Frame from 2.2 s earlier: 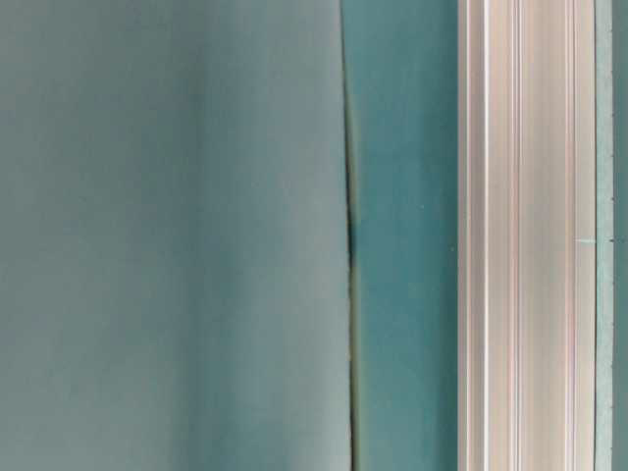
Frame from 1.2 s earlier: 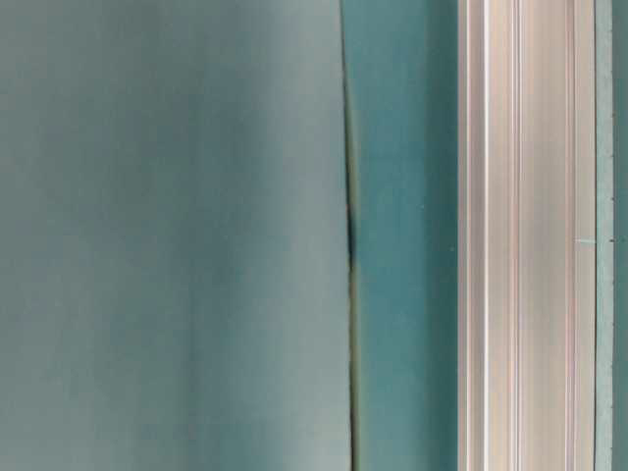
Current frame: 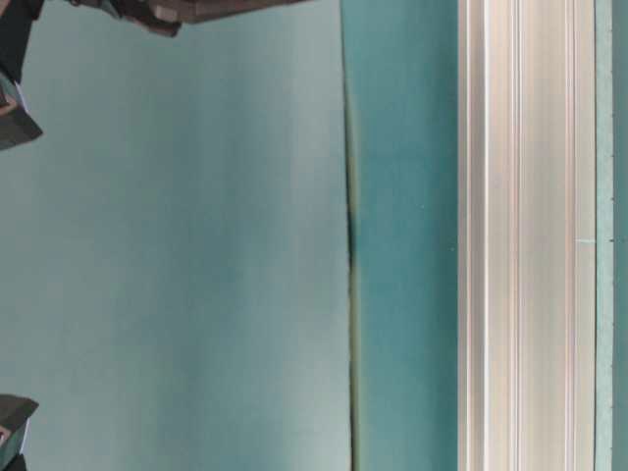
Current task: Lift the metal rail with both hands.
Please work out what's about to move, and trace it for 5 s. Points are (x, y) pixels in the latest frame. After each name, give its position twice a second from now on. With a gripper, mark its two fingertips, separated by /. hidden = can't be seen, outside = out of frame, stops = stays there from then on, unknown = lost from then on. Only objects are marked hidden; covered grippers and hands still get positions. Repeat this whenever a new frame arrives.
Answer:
silver metal rail: (528, 240) (528, 240) (528, 240) (528, 240) (528, 240) (528, 240) (528, 240) (516, 242) (438, 244) (320, 241) (213, 241)
left gripper: outside outside (461, 461)/(409, 427) (524, 453)/(469, 417) (575, 439)/(504, 404) (591, 430)/(522, 405) (588, 429)/(527, 410) (573, 432)/(516, 413) (488, 440)/(438, 423) (374, 440)/(330, 427) (272, 445)/(236, 430)
right gripper: outside (395, 0)/(372, 18) (458, 0)/(410, 33) (498, 4)/(441, 44) (567, 5)/(494, 49) (584, 12)/(521, 45) (578, 16)/(526, 41) (566, 15)/(516, 40) (485, 13)/(437, 37) (358, 8)/(320, 33) (248, 2)/(217, 30)

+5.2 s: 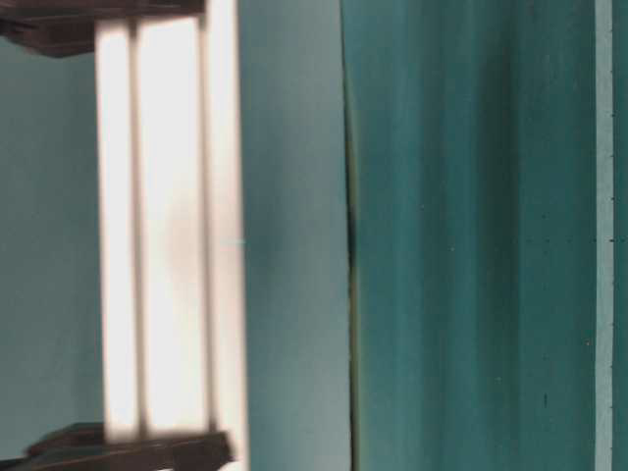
silver metal rail: (172, 240) hidden hidden hidden hidden (2, 232) (156, 234) (307, 226) (408, 227) (453, 233) (496, 236)
left gripper: (232, 446)/(199, 432) outside outside outside outside (2, 425)/(0, 414) (206, 412)/(177, 401) (352, 397)/(312, 388) (458, 395)/(408, 385) (504, 401)/(451, 391) (549, 404)/(492, 394)
right gripper: (204, 0)/(177, 29) outside outside outside outside outside (183, 4)/(156, 31) (343, 1)/(306, 27) (448, 4)/(403, 29) (497, 12)/(448, 36) (542, 19)/(490, 42)

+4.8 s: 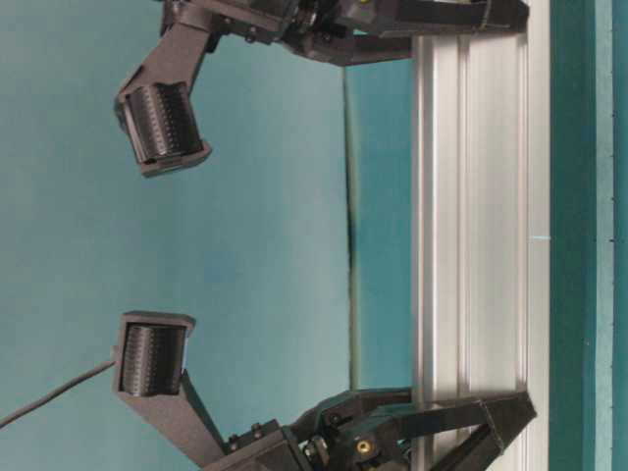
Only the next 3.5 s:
silver metal rail: (481, 236) (520, 237) (527, 241) stops
left gripper: (533, 405)/(478, 394) (574, 402)/(514, 393) (579, 407)/(519, 397) (580, 408)/(519, 398) (581, 408)/(517, 399) (570, 408)/(507, 399) (522, 410)/(469, 397) (474, 412)/(431, 396)
right gripper: (527, 17)/(476, 40) (566, 22)/(512, 44) (573, 27)/(517, 49) (575, 27)/(517, 50) (575, 27)/(515, 50) (567, 29)/(506, 52) (529, 35)/(471, 60) (491, 41)/(436, 68)

